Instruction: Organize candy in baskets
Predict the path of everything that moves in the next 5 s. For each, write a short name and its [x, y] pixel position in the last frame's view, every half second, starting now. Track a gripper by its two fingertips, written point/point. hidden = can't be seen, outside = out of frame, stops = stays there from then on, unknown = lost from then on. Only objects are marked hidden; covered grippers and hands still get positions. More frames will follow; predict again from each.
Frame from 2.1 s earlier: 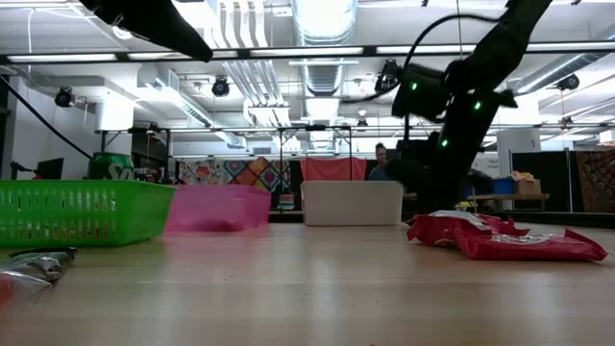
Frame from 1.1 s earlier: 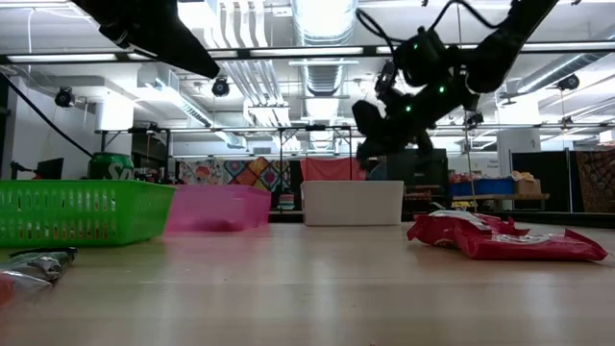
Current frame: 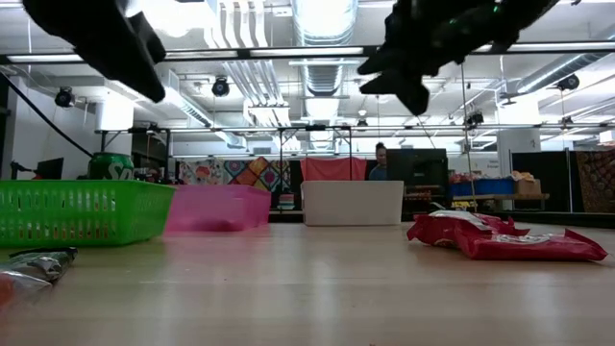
teal candy in clear wrapper: hidden hidden hidden hidden hidden [4, 125] [65, 170] hidden hidden hidden hidden
robot's left gripper: [159, 94]/[155, 90] [40, 138]/outside outside outside outside outside [50, 162]/[50, 162] [43, 168]/[40, 170] [87, 130]/[78, 130] [170, 77]/[158, 74] [181, 91]/[172, 91]
robot's right gripper: [356, 75]/[358, 90] [414, 95]/[413, 111] [417, 97]/[417, 113] [417, 100]/[416, 115] [417, 102]/[417, 117] [417, 108]/[417, 122] [417, 110]/[417, 123] [416, 110]/[418, 124] [431, 116]/[435, 131] [503, 135]/[512, 149] [486, 185]/[495, 192]

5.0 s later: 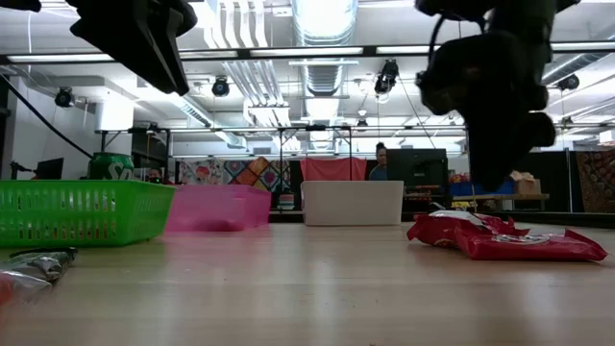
red candy bar packet: [493, 228] [493, 228] [496, 227] [473, 215] [371, 126] [285, 42] [285, 50] [285, 52] [254, 67] [224, 129] [198, 166]
robot's left gripper: [181, 91]/[172, 91] [180, 92]/[172, 91] [180, 93]/[173, 92] [191, 89]/[178, 86] [253, 41]/[254, 30] [253, 38]/[254, 18] [280, 36]/[284, 21] [289, 21]/[291, 15] [270, 40]/[272, 38] [224, 118]/[228, 118] [205, 153]/[208, 154]
robot's right gripper: [486, 185]/[495, 192] [473, 215]/[483, 216] [481, 250]/[490, 245] [466, 235]/[466, 234] [360, 134]/[361, 134] [272, 47]/[272, 49] [269, 54]/[270, 56] [271, 57]/[273, 63] [286, 71]/[294, 84] [298, 84]/[309, 95] [304, 95]/[315, 104]

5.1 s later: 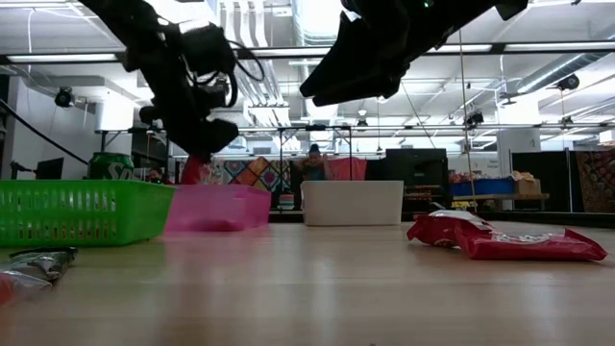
red candy bar packet: [193, 171] [190, 187] hidden hidden hidden hidden hidden hidden hidden hidden hidden
red candy bar packet: [453, 230] [453, 230] [453, 230] [453, 230] [453, 230] [446, 225] [388, 173] [309, 97] [300, 94] [283, 95] [216, 158]
robot's left gripper: [203, 158]/[206, 159] [197, 173]/[203, 177] [218, 141]/[229, 147] [246, 100]/[253, 101] [241, 86]/[249, 86] [239, 88]/[249, 86] [256, 84]/[260, 77] [280, 92]/[284, 82] [294, 83]/[295, 81] [276, 87]/[277, 87] [213, 144]/[214, 144]
robot's right gripper: [304, 94]/[315, 104] [306, 96]/[317, 106] [336, 94]/[342, 109] [430, 128]/[443, 157] [450, 195]/[464, 207] [446, 239]/[455, 240] [394, 196]/[394, 196] [291, 93]/[291, 94] [296, 101]/[297, 103] [316, 100]/[322, 109] [327, 92]/[336, 102]

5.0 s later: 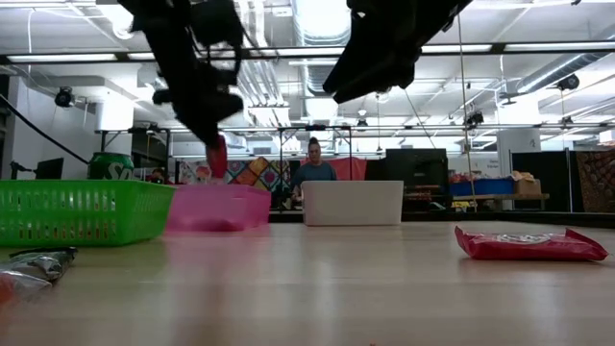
robot's left gripper: [213, 144]/[214, 144] [194, 177]/[195, 178] [188, 169]/[196, 175] [220, 148]/[228, 152] [230, 96]/[228, 99] [227, 86]/[228, 89] [228, 86]/[227, 90] [228, 84]/[226, 91] [227, 82]/[225, 88] [217, 53]/[217, 59] outside
robot's right gripper: [327, 92]/[336, 102] [329, 102]/[338, 110] [329, 103]/[338, 111] [333, 102]/[342, 111] [421, 135]/[420, 150] outside outside outside outside [411, 121]/[411, 121] [242, 104]/[242, 104]

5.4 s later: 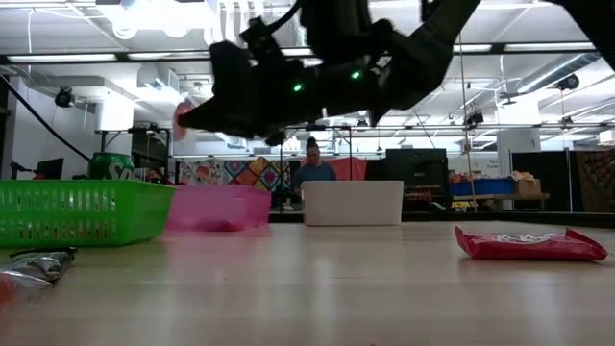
pink candy in clear wrapper: [183, 119] [156, 149] hidden hidden hidden hidden hidden hidden hidden hidden hidden
dark Hershey's chocolate bar: [40, 265] [40, 265] [40, 265] [40, 265] [40, 265] [40, 265] [33, 266] [89, 259] [168, 206] [226, 163] [239, 150]
robot's left gripper: outside outside outside outside [107, 57]/[53, 48] [107, 155]/[29, 164] [64, 261]/outside [71, 265]/[59, 269] [146, 208]/[146, 208] [228, 151]/[228, 151] [233, 150]/[233, 150]
robot's right gripper: [189, 120]/[189, 120] [152, 149]/[153, 149] [148, 158]/[165, 161] [206, 113]/[217, 118] [313, 69]/[313, 84] [322, 55]/[318, 73] [323, 58]/[319, 76] [328, 69]/[324, 85] [345, 102]/[341, 117] [295, 116]/[304, 146] [257, 133]/[273, 163]

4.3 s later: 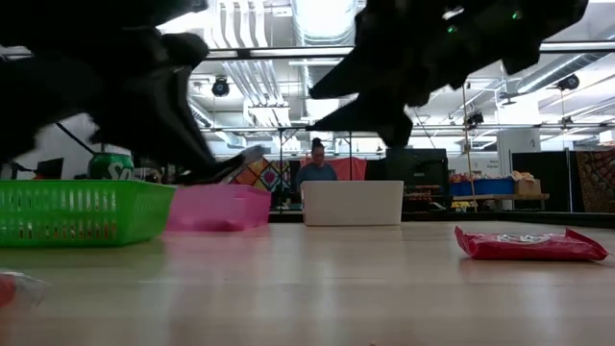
dark Hershey's chocolate bar: [221, 168] [234, 155] [240, 149] [243, 155] [268, 161] [311, 135] [367, 174] hidden hidden hidden hidden
robot's left gripper: [207, 170]/[207, 170] [232, 151]/[232, 151] [237, 149]/[237, 149] [237, 148]/[236, 149] [219, 128]/[217, 133] [184, 60]/[180, 61] outside [186, 11]/[185, 10] [156, 52]/[155, 48] [7, 155]/outside outside
robot's right gripper: [313, 98]/[318, 125] [262, 111]/[275, 143] [247, 131]/[262, 161] [253, 144]/[254, 146] [275, 148]/[275, 149] [316, 129]/[316, 129] [363, 164]/[364, 164] [365, 176]/[370, 177] [359, 154]/[368, 156] [359, 115]/[368, 120] [355, 91]/[362, 98]

